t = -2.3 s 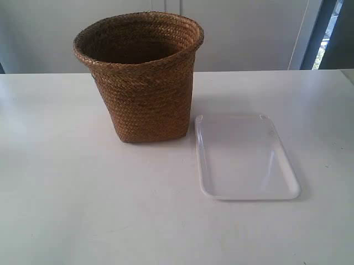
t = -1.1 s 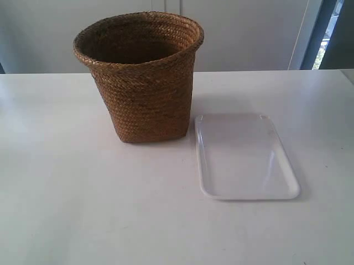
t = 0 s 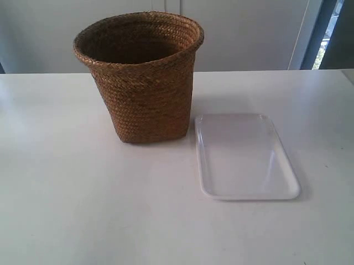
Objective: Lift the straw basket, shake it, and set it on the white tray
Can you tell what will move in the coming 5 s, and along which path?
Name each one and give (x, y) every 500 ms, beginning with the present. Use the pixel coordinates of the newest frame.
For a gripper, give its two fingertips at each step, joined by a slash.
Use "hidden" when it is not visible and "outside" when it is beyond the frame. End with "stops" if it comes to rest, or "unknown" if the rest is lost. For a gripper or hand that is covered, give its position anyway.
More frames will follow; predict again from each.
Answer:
robot's right gripper: outside outside outside outside outside outside/(245, 6) (197, 16)/(223, 26) (195, 19)/(221, 27) (194, 32)/(221, 39) (183, 35)/(210, 42) (182, 35)/(209, 43)

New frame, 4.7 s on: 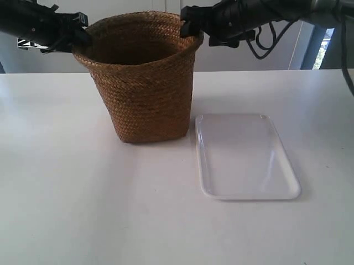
woven straw basket: (142, 76) (142, 76) (142, 76) (143, 73) (139, 74) (136, 94) (137, 105) (136, 112) (142, 96) stops
pile of red cylinders: hidden hidden hidden hidden hidden hidden hidden (139, 160) (146, 145) (151, 144) (149, 146)
robot's right gripper: (182, 34)/(209, 42) (182, 38)/(209, 46) (181, 41)/(205, 48) (189, 41)/(194, 43) (187, 39)/(193, 40) (193, 58)/(199, 58) (200, 86)/(206, 86) (205, 102)/(212, 101) (199, 92)/(206, 91) (201, 90)/(207, 89) (199, 93)/(206, 92)

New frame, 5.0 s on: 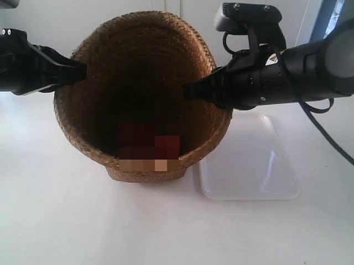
woven straw basket: (144, 96) (141, 73) (140, 91) (138, 95) (136, 95) (132, 98) (130, 97) (127, 95) (128, 101) (127, 96) (123, 90)
pile of red cylinders: (149, 146) (153, 122) (147, 146) (145, 149) (145, 147) (142, 141) (152, 125) (141, 152) (136, 160) (136, 151) (135, 141)
robot's right gripper: (199, 93)/(206, 92) (194, 61)/(201, 60) (195, 91)/(201, 90) (187, 67)/(193, 66) (187, 88)/(193, 87) (185, 102)/(191, 101) (195, 83)/(201, 82) (197, 91)/(203, 90) (193, 101)/(199, 100) (194, 94)/(200, 93) (194, 99)/(200, 98)

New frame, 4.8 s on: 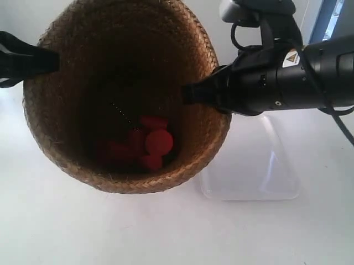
woven straw basket: (127, 94) (118, 84) (127, 104) (127, 102) (125, 100) (126, 102) (127, 99) (132, 91) (134, 88) (128, 88) (133, 96)
pile of red cylinders: (138, 145) (130, 136) (126, 157) (131, 153) (131, 155) (133, 157) (138, 156) (148, 151) (150, 150) (144, 148) (148, 146)
robot's right gripper: (195, 94)/(201, 93) (190, 86)/(196, 86) (194, 109)/(199, 108) (193, 106)/(199, 105) (194, 100)/(200, 98) (186, 31)/(193, 30) (189, 95)/(195, 94) (200, 53)/(206, 51) (204, 94)/(210, 92) (202, 92)/(207, 91) (217, 30)/(223, 30)

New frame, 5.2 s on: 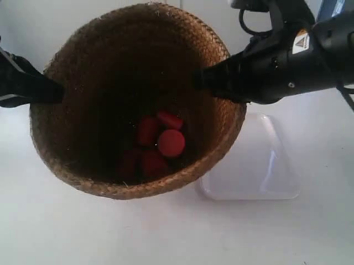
woven straw basket: (138, 103) (147, 47) (189, 56) (231, 64) (250, 72) (253, 79) (257, 84) (260, 87) (263, 91) (264, 94) (263, 99)
pile of red cylinders: (152, 146) (158, 107) (190, 116) (222, 125) (238, 131) (242, 135) (246, 139) (249, 140) (252, 142) (254, 144) (253, 149)
robot's left gripper: outside outside outside (86, 5)/outside (98, 6)/outside (99, 8)/(110, 2) (97, 4)/outside (98, 2)/outside (118, 11)/(130, 6) (119, 14)/(130, 9) (121, 20)/(132, 16)
robot's right gripper: (213, 85)/(219, 84) (226, 40)/(232, 40) (274, 27)/(280, 26) (310, 39)/(316, 39) (323, 64)/(329, 63) (332, 73)/(338, 73) (340, 68)/(347, 68) (336, 82)/(343, 81) (340, 88)/(347, 87) (338, 87)/(345, 86) (338, 94)/(345, 93)

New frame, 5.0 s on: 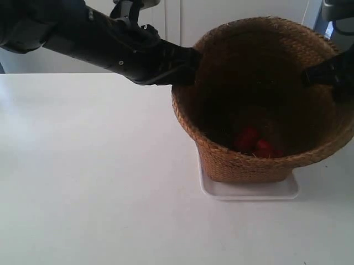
woven straw basket: (263, 99) (263, 103) (263, 104) (263, 102) (263, 101) (261, 100) (257, 101) (254, 102) stops
robot's left gripper: (121, 20)/(132, 16) (122, 23)/(133, 19) (122, 26)/(135, 21) (120, 24)/(134, 19) (113, 21)/(140, 14) (112, 22)/(141, 14) (102, 20)/(146, 11) outside outside outside outside
robot's right gripper: (338, 94)/(345, 93) (337, 102)/(344, 101) (338, 101)/(344, 100) (338, 97)/(344, 96) (334, 99)/(350, 95) (329, 94)/outside (319, 91)/outside (325, 74)/outside (350, 41)/outside outside outside

